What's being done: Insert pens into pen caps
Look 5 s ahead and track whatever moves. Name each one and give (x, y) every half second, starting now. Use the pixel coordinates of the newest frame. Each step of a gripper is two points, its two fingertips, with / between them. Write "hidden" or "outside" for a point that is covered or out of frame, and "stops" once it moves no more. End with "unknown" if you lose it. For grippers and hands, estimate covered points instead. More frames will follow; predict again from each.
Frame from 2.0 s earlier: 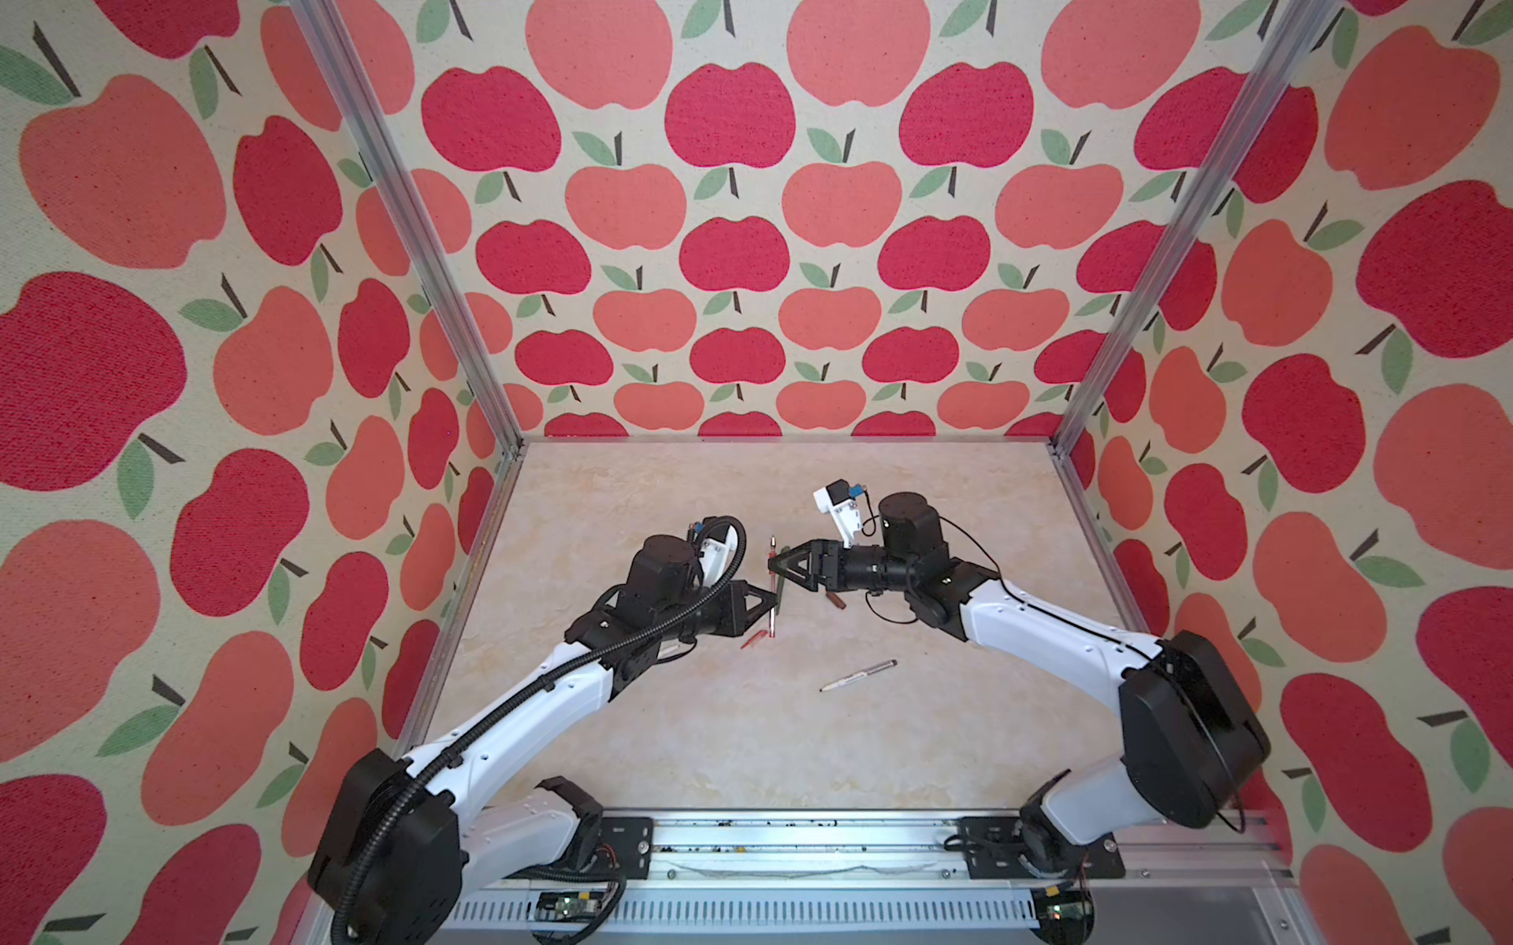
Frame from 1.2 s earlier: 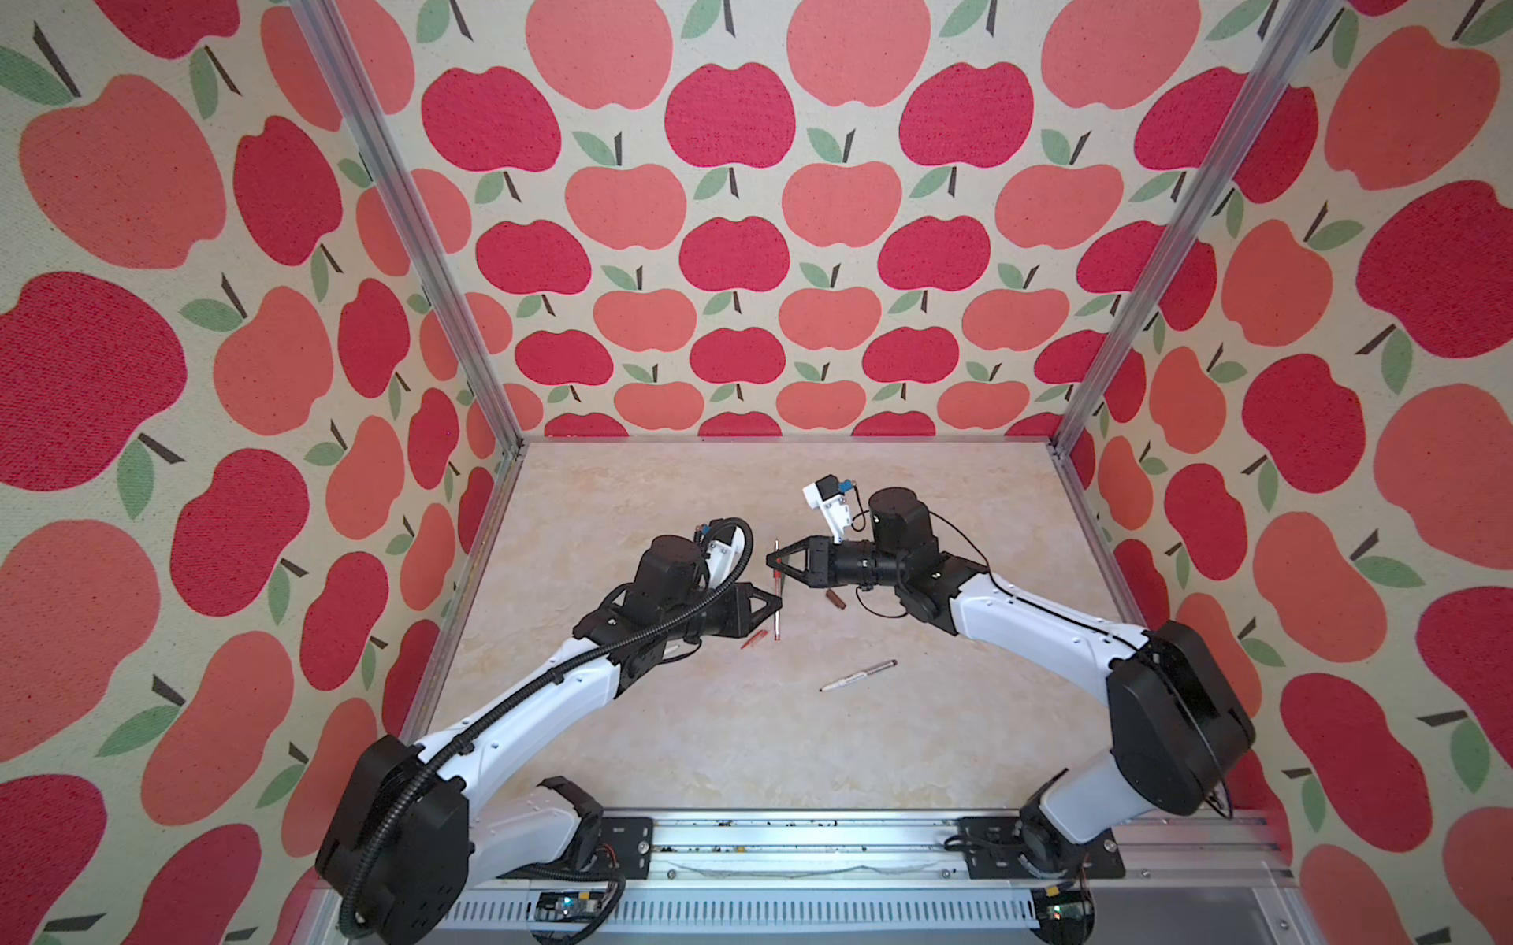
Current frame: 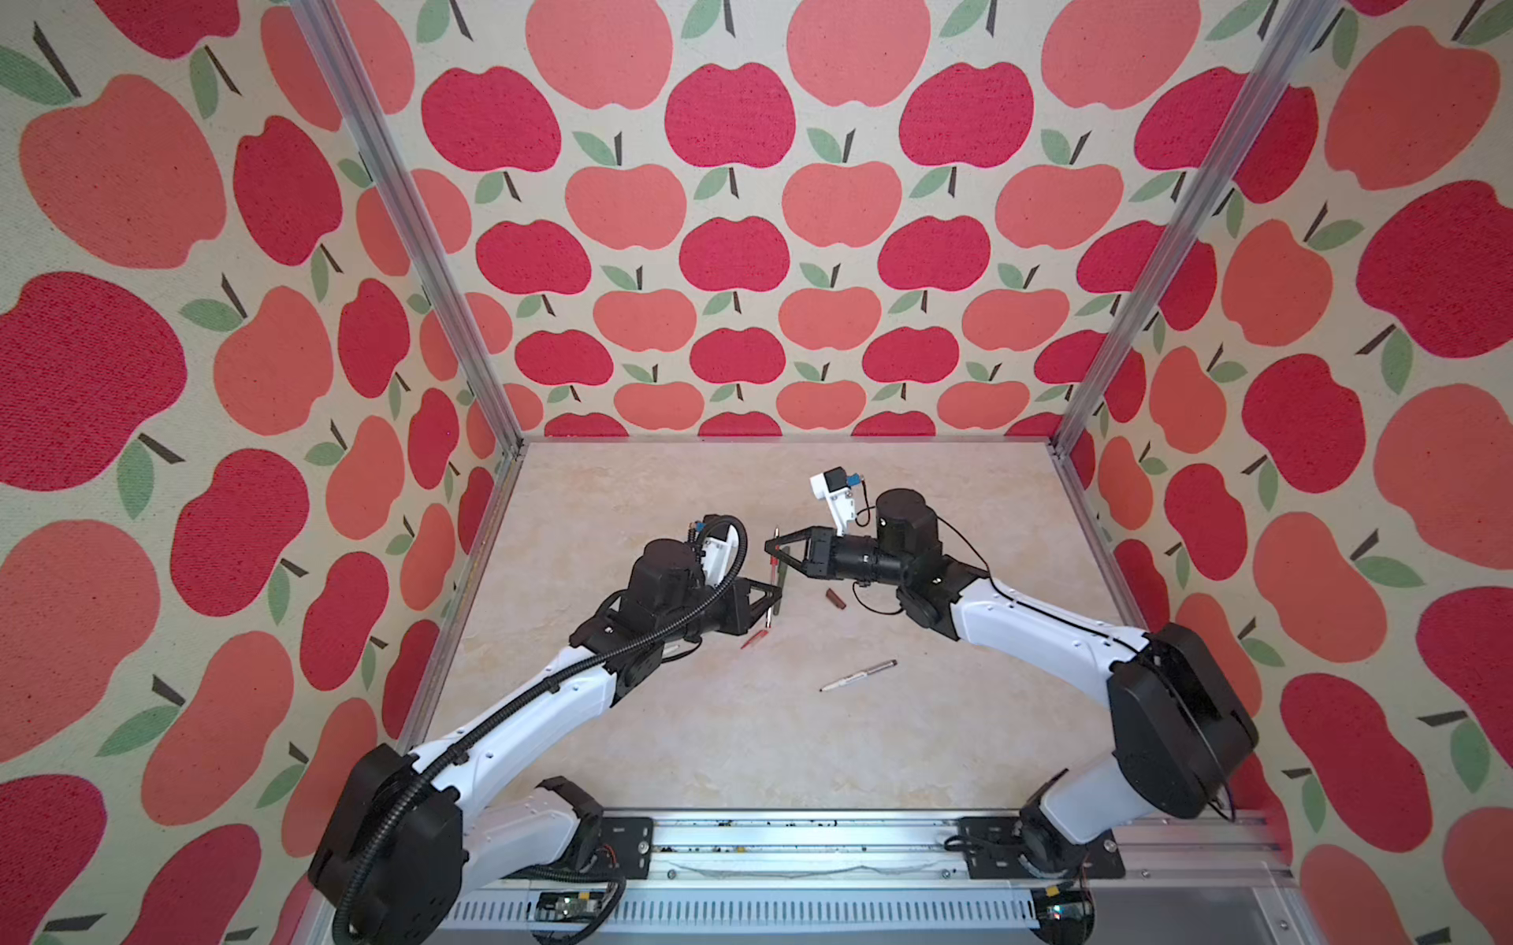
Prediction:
red pen: (773, 586) (759, 581) (708, 590) (683, 606) (677, 615) (686, 616) (685, 614) (683, 610) (708, 617) (733, 626) (767, 626)
red pen cap: (754, 638) (754, 638) (754, 638) (754, 638) (753, 638) (751, 637) (749, 635) (749, 633) (773, 619) (797, 603) (811, 566)
robot's left gripper: (775, 591)/(778, 592) (761, 593)/(765, 593) (708, 599)/(713, 600) (685, 619)/(690, 620) (679, 629)/(683, 630) (690, 629)/(694, 630) (689, 627)/(694, 628) (686, 624)/(690, 624) (700, 626)/(705, 627) (735, 636)/(739, 637) (768, 639)/(772, 641)
robot's right gripper: (767, 545)/(769, 546) (769, 543)/(781, 542) (806, 542)/(829, 541) (748, 606)/(773, 609) (746, 621)/(770, 631) (747, 627)/(760, 633) (748, 627)/(759, 630) (750, 625)/(756, 627) (774, 606)/(778, 606) (800, 592)/(804, 592) (812, 553)/(816, 555)

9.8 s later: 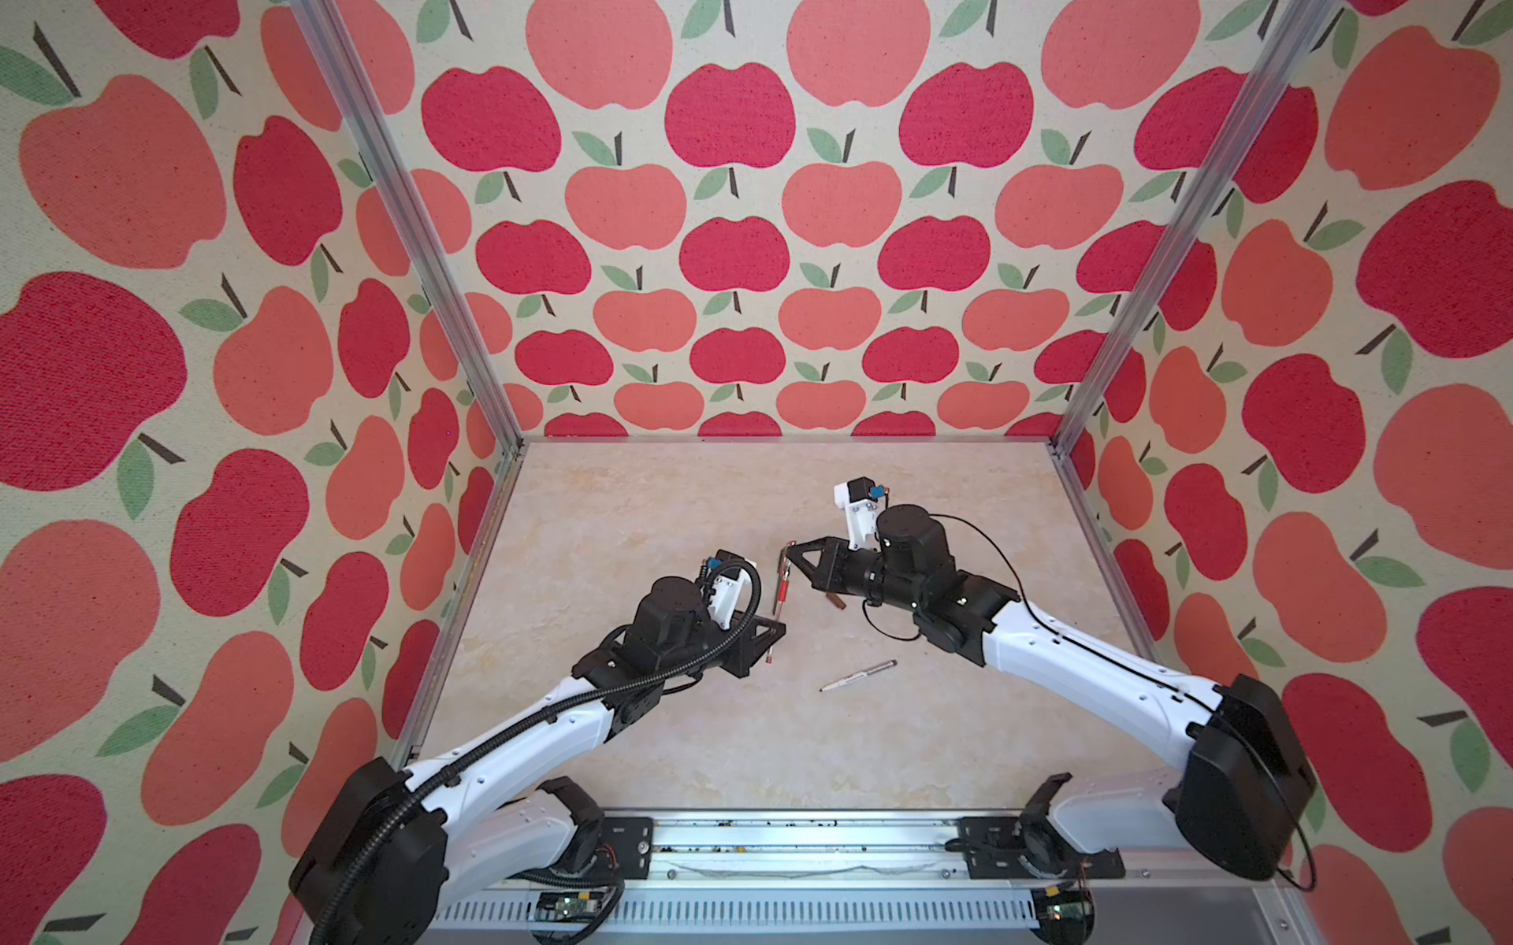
red pen cap: (787, 555) (789, 569) (791, 573) (791, 577) (790, 582) (801, 591) (808, 594) stops
robot's right gripper: (790, 550)/(792, 550) (789, 560)/(792, 561) (793, 571)/(796, 571) (791, 568)/(796, 568) (802, 559)/(821, 551) (812, 537)/(828, 533) (794, 554)/(807, 550) (795, 555)/(795, 555) (794, 556)/(795, 556) (788, 542)/(831, 534) (800, 532)/(831, 535)

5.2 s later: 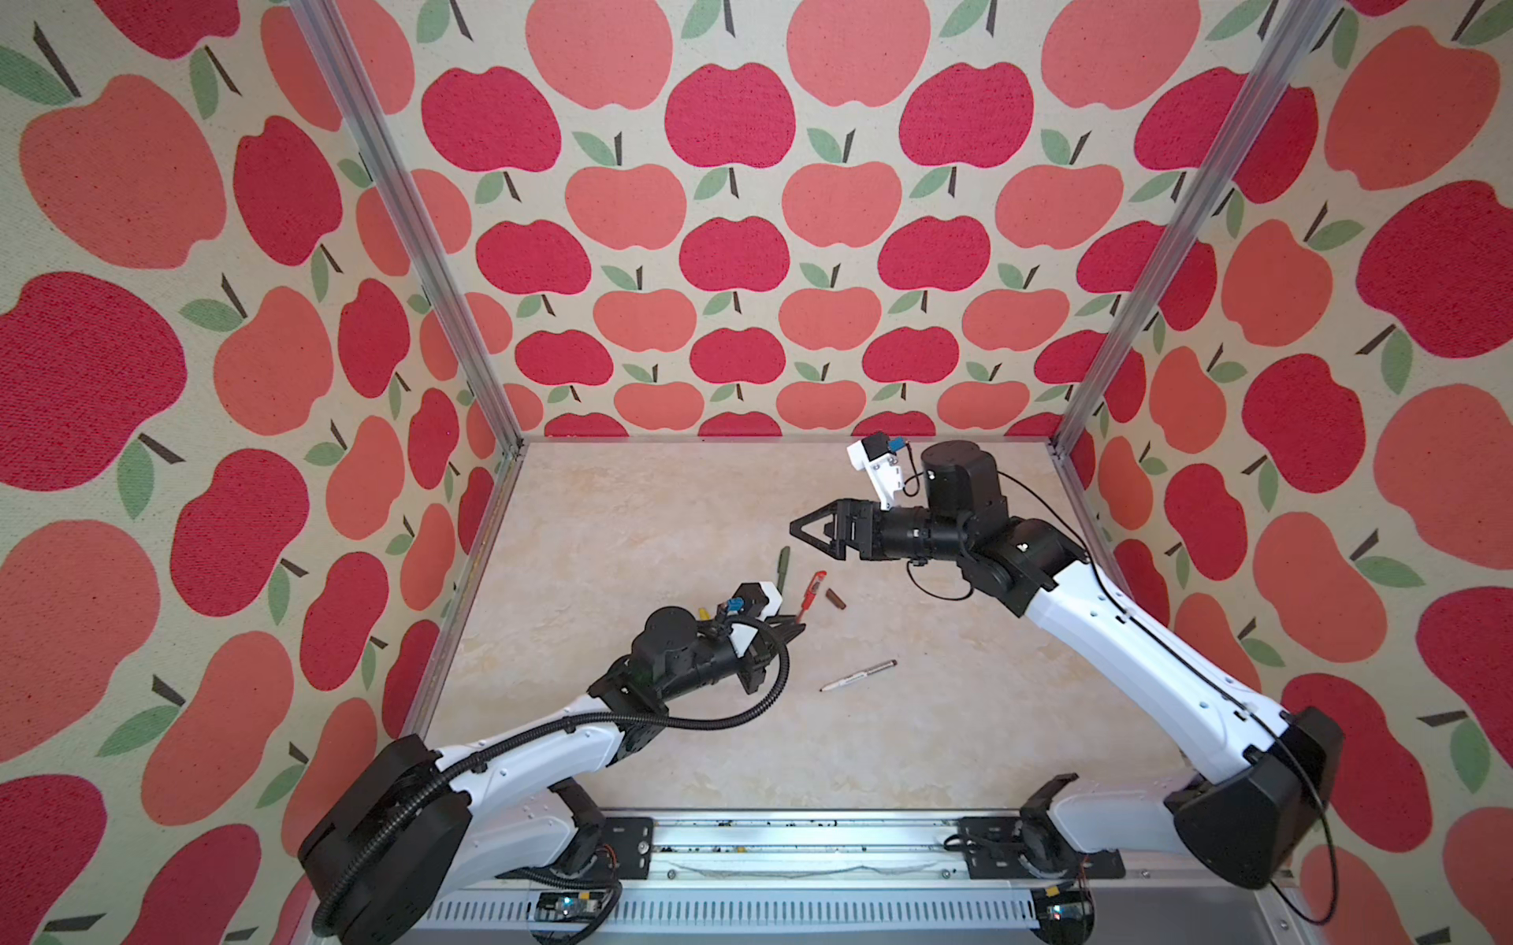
robot's right gripper: (792, 529)/(825, 530) (777, 551)/(818, 560) (768, 560)/(810, 570) (769, 560)/(810, 571) (766, 558)/(806, 570) (770, 557)/(809, 571) (764, 563)/(803, 576) (764, 568)/(804, 579) (765, 577)/(804, 589) (766, 587)/(806, 599) (766, 592)/(805, 603)

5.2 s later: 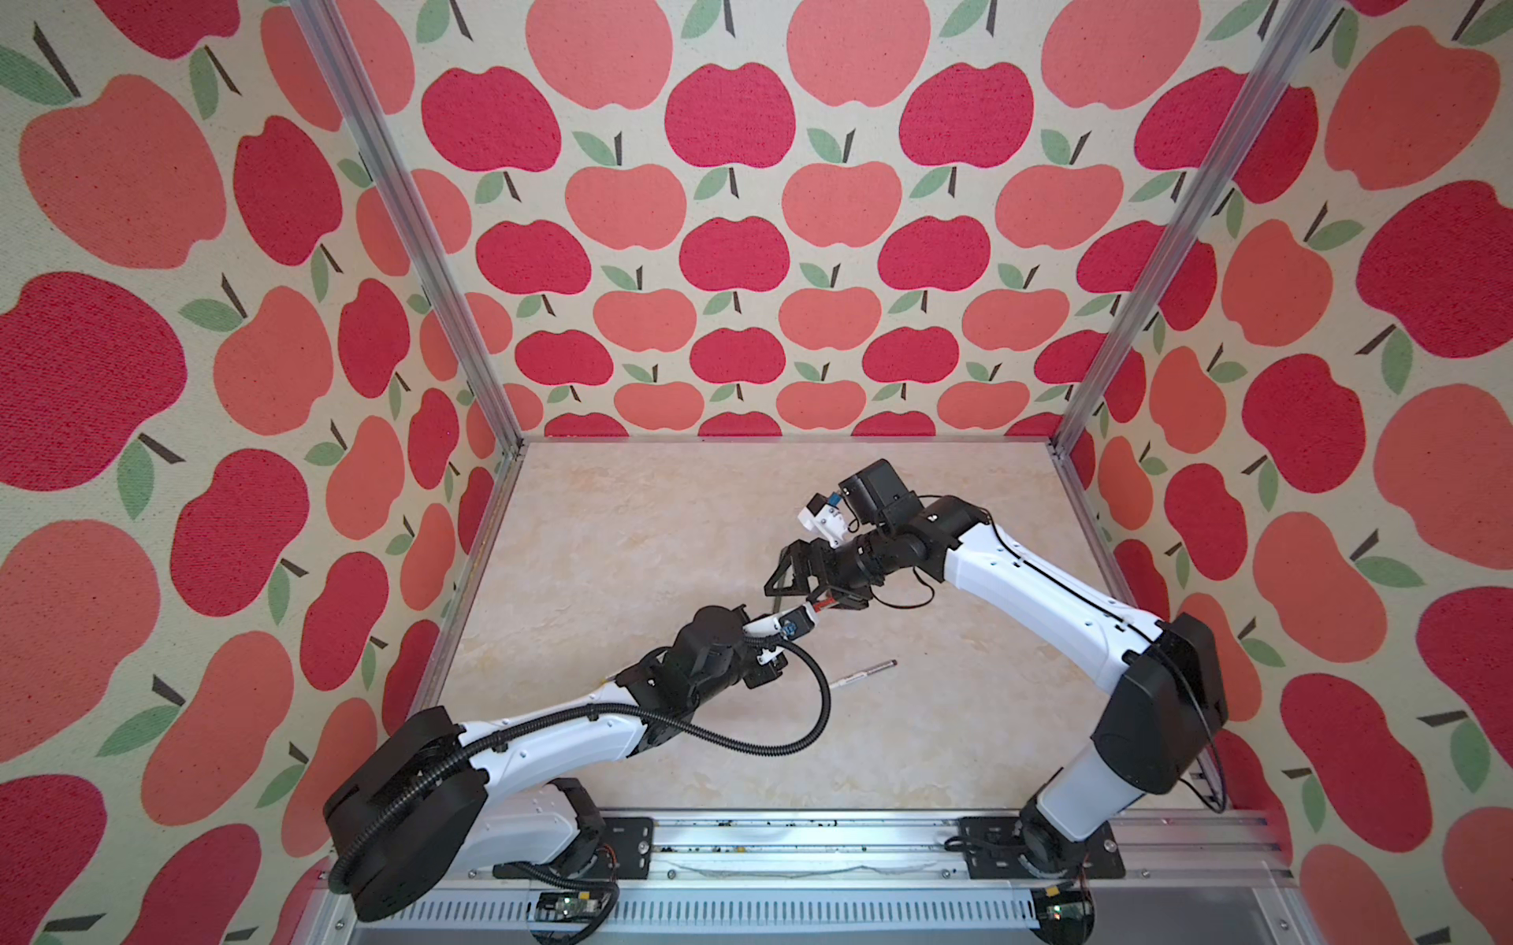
red pen: (801, 621) (801, 621) (801, 624) (799, 610) (777, 589) (747, 569) (735, 593) stops
red pen cap: (825, 602) (825, 605) (825, 605) (822, 589) (792, 562) (749, 536) hidden hidden hidden hidden (735, 579)
robot's left gripper: (793, 616)/(795, 621) (792, 621)/(795, 626) (789, 625)/(791, 630) (805, 597)/(808, 602) (777, 600)/(782, 605) (733, 583)/(738, 583) (733, 601)/(738, 601) (739, 611)/(743, 610) (740, 618)/(749, 616) (733, 592)/(758, 589) (648, 617)/(676, 610)
robot's right gripper: (766, 591)/(806, 602) (768, 592)/(808, 603) (766, 594)/(806, 606) (802, 541)/(839, 561) (867, 478)/(895, 500) (856, 523)/(896, 536) (852, 538)/(894, 546) (851, 538)/(895, 545) (851, 538)/(893, 546) (849, 538)/(892, 545) (810, 549)/(852, 545)

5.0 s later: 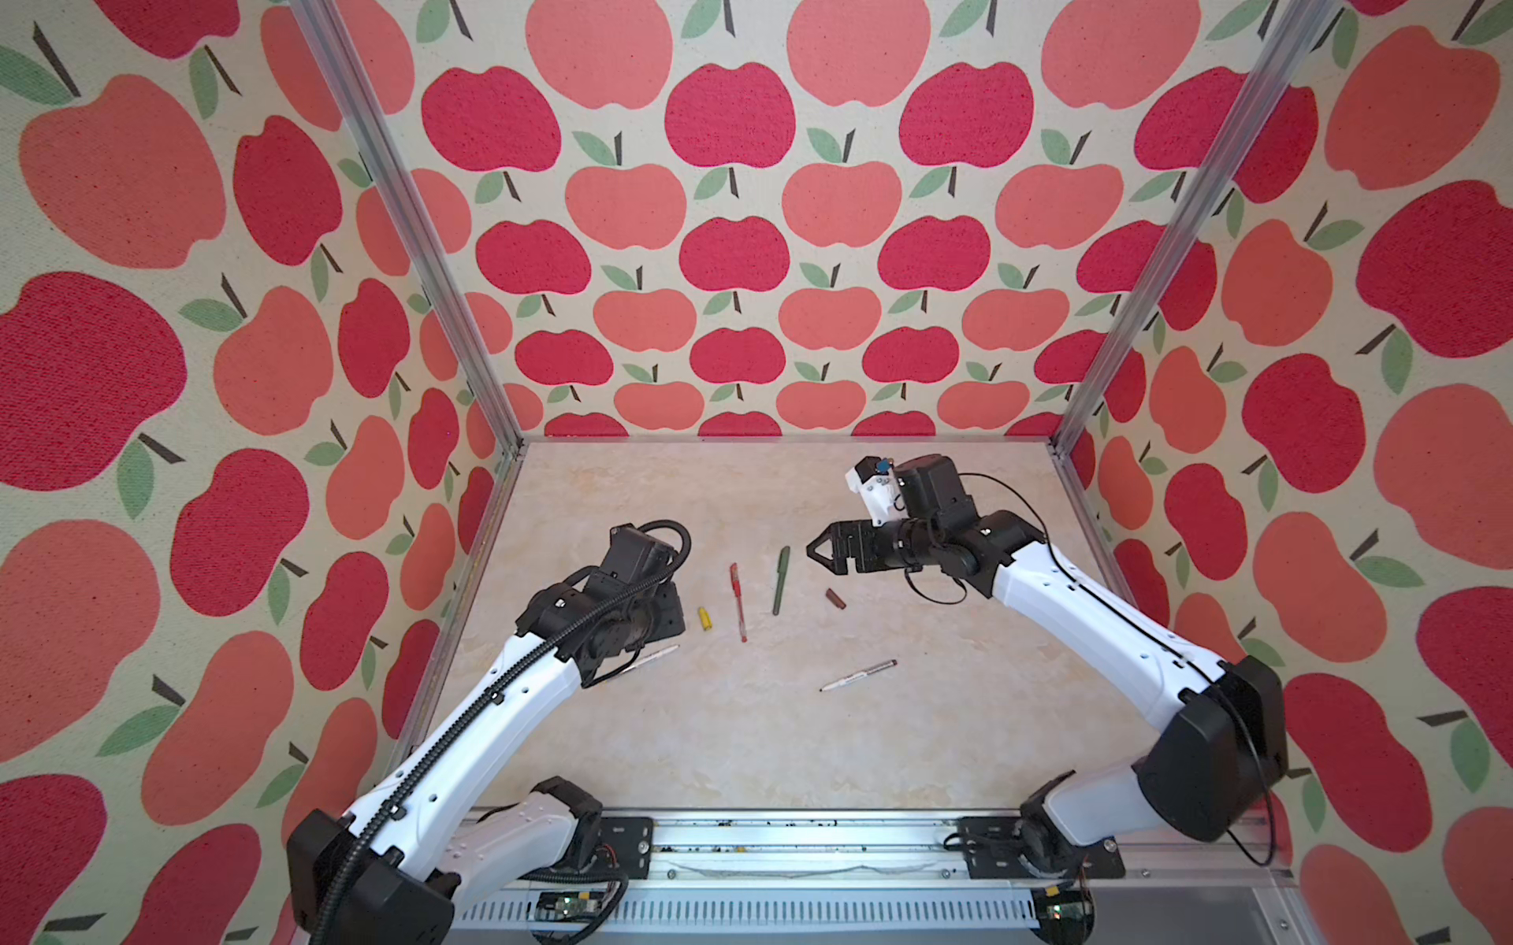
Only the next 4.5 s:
white pen with yellow ends: (641, 664) hidden hidden (641, 664) (641, 664) (641, 664) (643, 664) (645, 661) (671, 633) (719, 588)
robot's left gripper: (648, 617)/(676, 610) (626, 686)/(654, 674) (622, 690)/(660, 679) (622, 679)/(666, 670) (610, 680)/(655, 677) (616, 670)/(656, 670) (635, 671)/(652, 671) (645, 671)/(649, 671) (672, 652)/(676, 652) (720, 604)/(723, 604)

